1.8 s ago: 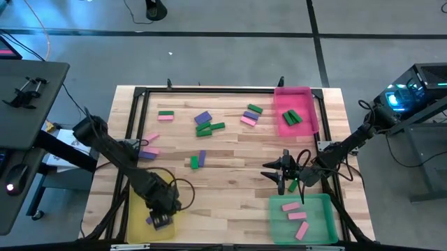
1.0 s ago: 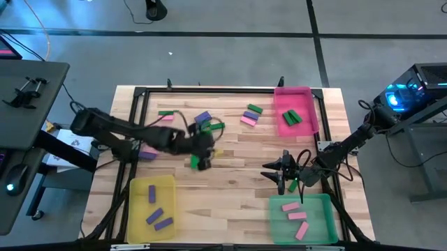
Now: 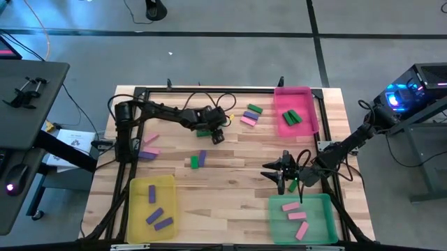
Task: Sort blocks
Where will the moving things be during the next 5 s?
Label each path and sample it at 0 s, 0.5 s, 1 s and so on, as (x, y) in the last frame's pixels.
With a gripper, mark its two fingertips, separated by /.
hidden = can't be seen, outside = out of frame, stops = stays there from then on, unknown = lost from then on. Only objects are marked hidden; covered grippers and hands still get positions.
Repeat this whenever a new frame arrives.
green block: hidden hidden (245, 162) (247, 179) (248, 182) (270, 148) (293, 114) hidden hidden hidden hidden
robot's left gripper: (218, 121)/(221, 130) (221, 131)/(221, 132) (241, 153)/(241, 155) (246, 180)/(246, 182) (246, 180)/(246, 183) (241, 172)/(241, 181) (240, 178)/(240, 187) stops
robot's right gripper: (261, 172)/(262, 167) (261, 172)/(262, 167) (256, 173)/(258, 167) (244, 186)/(245, 178) (245, 183)/(245, 181) (270, 148)/(271, 146) (292, 115)/(293, 114) (290, 109)/(291, 108) (292, 102)/(293, 101) (286, 98)/(287, 97) (290, 98)/(292, 98)

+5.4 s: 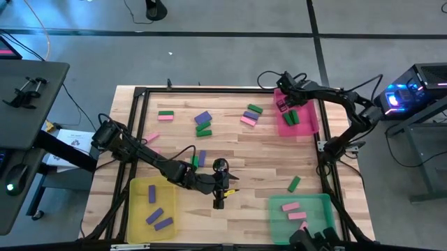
robot's right gripper: (291, 101)/(296, 99) (286, 99)/(292, 95) (265, 110)/(270, 105) (253, 127)/(257, 122) (250, 126)/(253, 123) (248, 148)/(250, 144) (246, 131)/(251, 125) (243, 129)/(248, 124) (246, 138)/(247, 137) (280, 184)/(280, 182) (320, 218)/(320, 217)

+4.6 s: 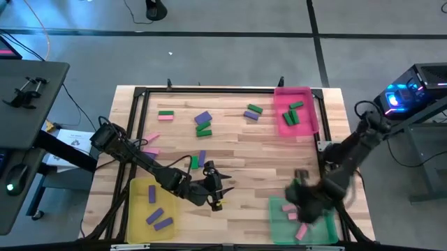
robot's left gripper: (232, 178)/(234, 187) (233, 177)/(235, 187) (233, 177)/(235, 187) (233, 177)/(235, 187) (230, 167)/(234, 175) (204, 150)/(211, 156) (201, 150)/(209, 155) (202, 152)/(210, 156) (216, 160)/(218, 162) (179, 189)/(181, 192) (163, 199)/(166, 201)
robot's right gripper: (290, 197)/(290, 196) (322, 217)/(322, 216) (320, 212)/(322, 206) (302, 204)/(304, 195) (251, 207)/(252, 197) (248, 197)/(249, 188) (251, 202)/(251, 192) stops

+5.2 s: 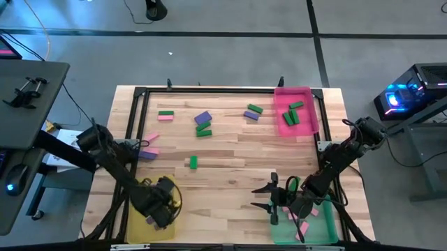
pink block: (151, 138) (151, 138) hidden (151, 138) (151, 138) (151, 138) (151, 139) hidden hidden hidden (241, 190)
robot's left gripper: (164, 194)/(166, 196) (162, 187)/(170, 194) (167, 141)/(175, 146) (150, 132)/(158, 136) (151, 131)/(159, 137) (152, 134)/(159, 140) (155, 137)/(158, 139) (179, 131)/(181, 133) (224, 148)/(225, 151) (240, 188)/(239, 192) (241, 188)/(241, 193)
robot's right gripper: (251, 202)/(251, 193) (251, 202)/(251, 193) (249, 200)/(250, 190) (249, 200)/(250, 191) (249, 200)/(250, 190) (250, 200)/(251, 191) (250, 201)/(251, 192) (251, 199)/(252, 190) (252, 200)/(253, 190) (247, 198)/(248, 188) (243, 198)/(243, 188)

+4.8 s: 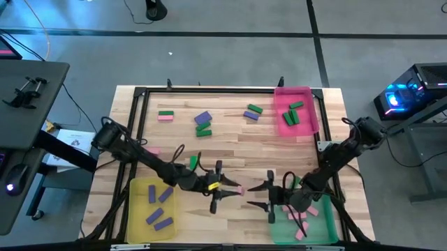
pink block: (241, 190) (241, 190) (242, 189) (285, 218) (303, 215) (307, 213) stops
pink block: (297, 216) (297, 216) (297, 216) (297, 216) (305, 216) (309, 215) hidden hidden hidden hidden hidden
robot's left gripper: (241, 188)/(241, 192) (241, 188)/(241, 192) (241, 186)/(241, 193) (240, 185)/(240, 196) (239, 182)/(239, 193) (209, 143)/(215, 151) (174, 115)/(181, 117) (171, 111)/(176, 113) (185, 119)/(189, 122) (187, 118)/(190, 125) (183, 119)/(185, 129)
robot's right gripper: (246, 201)/(247, 191) (239, 195)/(240, 185) (239, 193)/(239, 190) (286, 223)/(286, 219) (311, 223)/(312, 217) (312, 221)/(314, 214) (292, 224)/(289, 216) (285, 215)/(282, 206) stops

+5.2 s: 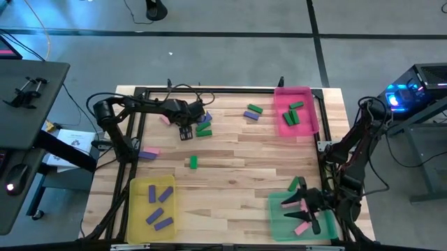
green block: (203, 126) (205, 125) hidden (212, 121) stops
green block: (204, 133) (204, 133) hidden (212, 143) (212, 143) (213, 143) (214, 143) (215, 143) (221, 153) (239, 175) (245, 190)
robot's left gripper: (184, 122)/(185, 129) (196, 125)/(197, 129) (220, 138)/(220, 141) (245, 175)/(245, 175) (223, 147)/(225, 151) (211, 138)/(218, 143) (211, 142)/(218, 147) (212, 145)/(218, 149) (219, 154)/(221, 156) (236, 172)/(237, 176) (242, 190)/(242, 194)
robot's right gripper: (283, 214)/(281, 204) (277, 209)/(275, 199) (268, 203)/(268, 194) (253, 191)/(255, 183) (253, 194)/(254, 186) (253, 194)/(254, 186) (253, 194)/(254, 185) (253, 194)/(254, 186) (254, 196)/(255, 187) (248, 197)/(249, 188) (250, 198)/(251, 190)

